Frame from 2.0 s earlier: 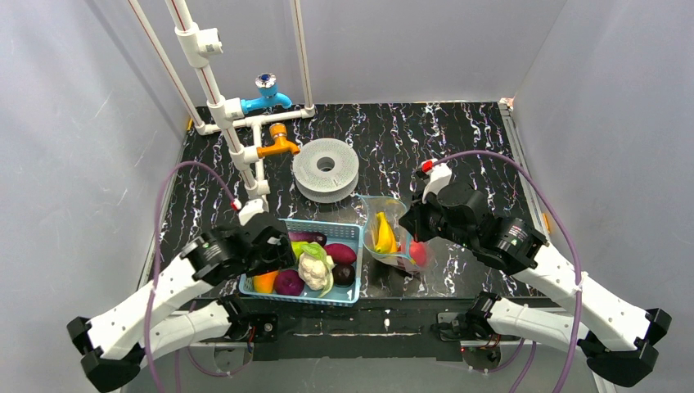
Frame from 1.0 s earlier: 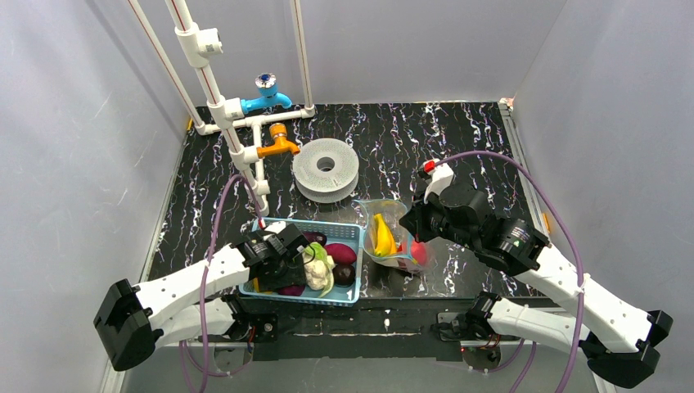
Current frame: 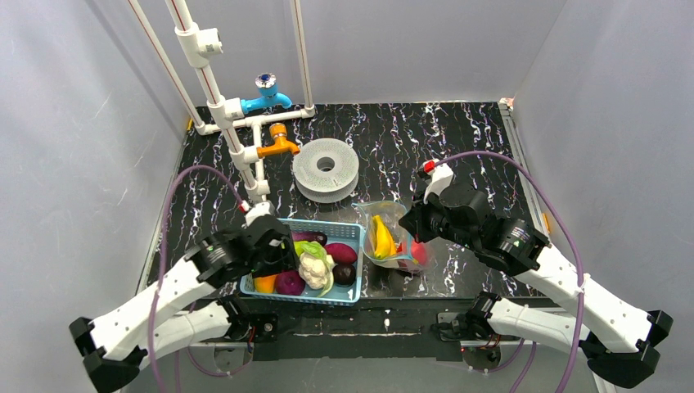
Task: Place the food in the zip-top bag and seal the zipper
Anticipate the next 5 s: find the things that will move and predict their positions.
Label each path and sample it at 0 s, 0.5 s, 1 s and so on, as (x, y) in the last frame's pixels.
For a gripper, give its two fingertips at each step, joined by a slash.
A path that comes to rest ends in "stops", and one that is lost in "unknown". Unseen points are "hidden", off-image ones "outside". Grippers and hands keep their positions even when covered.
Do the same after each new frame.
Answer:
round purple onion: (290, 282) (292, 282) (292, 262) (317, 230) (378, 226) (370, 239) (378, 245) (396, 247) (398, 244) stops
yellow bananas: (384, 239) (383, 239) (383, 239) (383, 241) (383, 244) (390, 250) (391, 255) (381, 248) stops
red apple: (415, 253) (415, 253) (415, 253) (415, 254) (413, 256) (418, 264) (420, 267) (412, 265) (414, 262) stops
robot's left gripper: (280, 266)/(300, 263) (284, 289)/(307, 287) (283, 265)/(307, 263) (318, 234)/(332, 234) (382, 234)/(393, 237) (364, 244)/(381, 245) (364, 242)/(390, 242) (345, 235)/(369, 237) (286, 250)/(314, 248) (331, 271)/(346, 269) (342, 270)/(360, 270)
robot's right gripper: (401, 220)/(401, 220) (400, 220)/(400, 220) (400, 221)/(400, 221) (392, 225)/(392, 225) (389, 228)/(389, 228) (390, 228)/(390, 228) (389, 229)/(389, 229) (391, 227)/(391, 227) (402, 221)/(402, 221) stops

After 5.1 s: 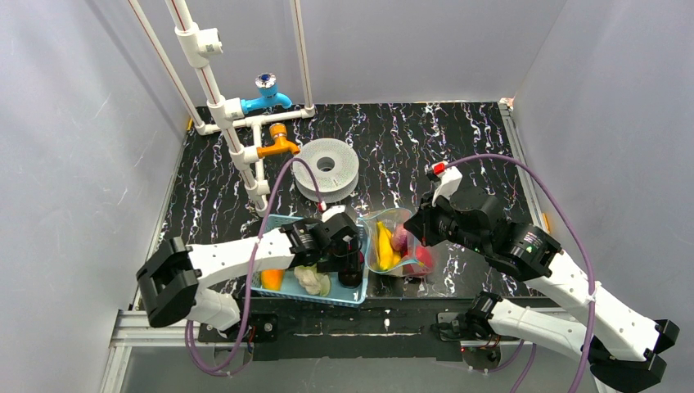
dark round plum: (350, 275) (350, 277) (348, 276) (338, 267) (342, 244) (387, 237) (381, 240) (384, 236) (383, 238) stops
robot's left gripper: (342, 269)/(360, 269) (341, 277)/(364, 279) (339, 276)/(356, 277) (326, 263)/(343, 263) (343, 240)/(352, 242) (374, 238)/(388, 242) (359, 240)/(384, 246) (339, 234)/(364, 240) (270, 251)/(296, 249) (258, 269)/(286, 265) (269, 265)/(283, 263)

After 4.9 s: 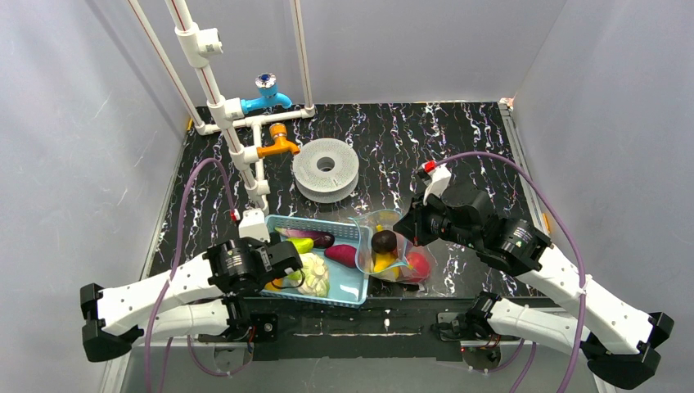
orange mango: (272, 273) (275, 274) (276, 275) (279, 274) (285, 258) (330, 247) (377, 256) (381, 252) (377, 244) (387, 251) (398, 263)
green pear: (296, 248) hidden hidden hidden (300, 256) (286, 274) (281, 279) stops
robot's left gripper: (259, 269)/(279, 265) (271, 267)/(285, 267) (268, 273)/(288, 274) (273, 273)/(289, 274) (276, 254)/(293, 253) (311, 245)/(321, 244) (380, 261)/(389, 262) (371, 253)/(383, 251) (370, 243)/(383, 241) (375, 248)/(396, 247) (349, 246)/(370, 246)

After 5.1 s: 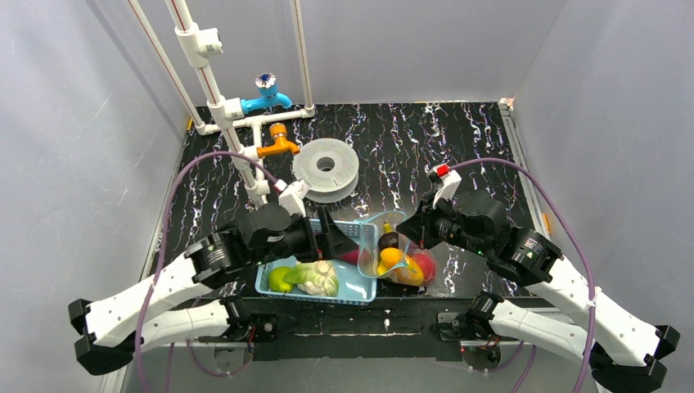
clear zip-top bag: (398, 252) (401, 249) (413, 242) (411, 246) (413, 246) (414, 246) (410, 248) stops
round purple onion: (407, 245) (410, 242) (423, 234) (419, 236) (422, 234) (422, 235) (417, 237) (412, 239) stops
dark round plum: (389, 242) (393, 238) (408, 230) (402, 234) (405, 233) (405, 234) (401, 236) stops
orange mango: (401, 266) (404, 262) (417, 253) (413, 258) (416, 257) (416, 258) (413, 260) (409, 263) (409, 262) (409, 263) (411, 267)
magenta sweet potato: (348, 253) (349, 253) (353, 254) (355, 255) (359, 258) (360, 258) (360, 250) (360, 241) (380, 245) (397, 248) (390, 243)
yellow bananas: (388, 252) (391, 249) (404, 241) (398, 244) (401, 244) (401, 245) (397, 246) (394, 249) (392, 249) (393, 250) (398, 251)
red apple: (422, 266) (425, 263) (437, 259) (432, 262) (435, 259) (435, 260) (431, 261) (427, 263) (426, 262) (426, 263) (430, 270)
robot's left gripper: (335, 247)/(357, 247) (306, 264)/(331, 259) (338, 260)/(354, 253) (348, 263)/(359, 241) (350, 270)/(360, 251) (355, 266)/(360, 255) (339, 267)/(344, 256) (346, 245)/(352, 239) (400, 247)/(406, 250) (395, 253)/(403, 253) (383, 235)/(398, 229)
robot's right gripper: (398, 226)/(398, 226) (406, 221)/(406, 221) (423, 216)/(423, 216) (424, 219)/(424, 219) (424, 220)/(424, 220) (426, 220)/(426, 220) (425, 220)/(425, 220) (417, 222)/(417, 222) (411, 222)/(411, 222) stops

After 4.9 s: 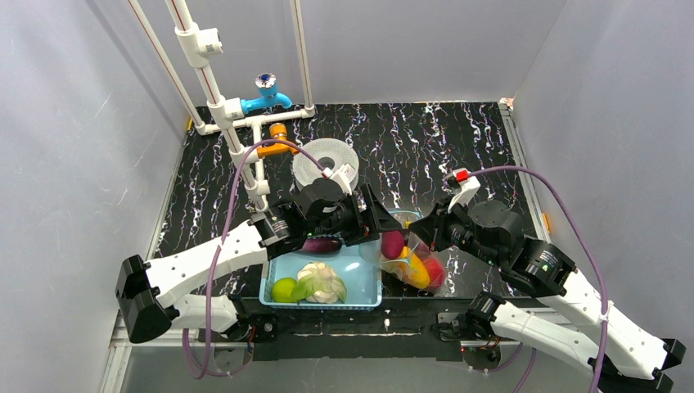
clear zip-top bag: (410, 252) (404, 250) (402, 250) (402, 252) (400, 245) (392, 235) (389, 232) (387, 231) (398, 236) (400, 241) (399, 243)
dark round plum: (398, 240) (395, 237) (394, 238) (393, 239) hidden (387, 225) (385, 221) (381, 218) hidden hidden hidden
orange mango: (412, 268) (408, 263) (409, 264) (409, 265) (415, 263) (409, 243) (405, 238) (402, 239) (412, 251) (412, 259) (410, 260)
magenta sweet potato: (391, 242) (382, 247) (381, 250) (383, 249) (386, 231) (378, 222) (373, 215) (370, 215) (388, 224) (388, 232) (386, 234)
yellow bananas: (399, 252) (394, 249) (393, 250) (393, 252) (399, 257) (392, 250) (388, 245) (386, 243) (389, 255) stops
red apple: (432, 271) (425, 263) (426, 263) (426, 265) (418, 268) (411, 263) (405, 258) (402, 255) (409, 276) stops
robot's left gripper: (381, 234)/(399, 227) (363, 236)/(378, 232) (359, 256)/(374, 252) (374, 259)/(376, 259) (376, 227)/(376, 227) (367, 218)/(367, 218) (364, 216)/(364, 216) (362, 218)/(362, 218) (400, 200)/(411, 218) (425, 229)/(422, 250) (427, 240)/(426, 244)
robot's right gripper: (410, 225)/(410, 225) (410, 225)/(410, 225) (401, 228)/(401, 228) (399, 231)/(399, 231) (394, 237)/(413, 226) (406, 248)/(429, 229) (407, 248)/(420, 235) (414, 233)/(414, 233) (415, 232)/(415, 232) (413, 241)/(413, 241) (412, 245)/(412, 245)

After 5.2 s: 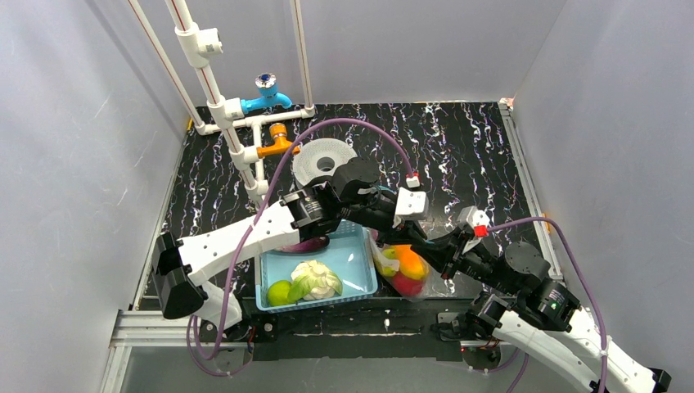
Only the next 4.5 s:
clear zip-top bag: (399, 243) (411, 247) (426, 251) (436, 251) (438, 254) (435, 251) (424, 238) (422, 225) (425, 218) (425, 216)
orange mango: (410, 261) (427, 250) (449, 237) (460, 235) (462, 237) (458, 236) (444, 230) (442, 221) (440, 210) (436, 203)
magenta sweet potato: (385, 235) (394, 238) (406, 242) (417, 239) (418, 241) (419, 240) (412, 235) (409, 225) (404, 216) (401, 212)
yellow bananas: (390, 261) (407, 263) (429, 264) (440, 262) (443, 264) (448, 263) (446, 252) (444, 239) (440, 227) (437, 221)
red apple: (408, 281) (432, 272) (462, 261) (475, 258) (478, 259) (478, 258) (467, 248) (465, 233) (465, 220) (464, 214)
robot's left gripper: (426, 242)/(426, 243) (421, 229)/(421, 230) (395, 215)/(395, 216) (383, 219)/(383, 220) (383, 221)/(383, 222) (366, 198)/(380, 225) (326, 210)/(345, 228) (295, 222)/(313, 241) (270, 231)/(286, 251) (258, 235)/(273, 254)
robot's right gripper: (412, 245)/(412, 245) (428, 231)/(428, 231) (473, 216)/(473, 216) (487, 215)/(487, 215) (487, 218)/(487, 218) (454, 210)/(454, 210) (437, 193)/(437, 193) (437, 169)/(437, 169) (426, 172)/(437, 170) (418, 162)/(448, 156)

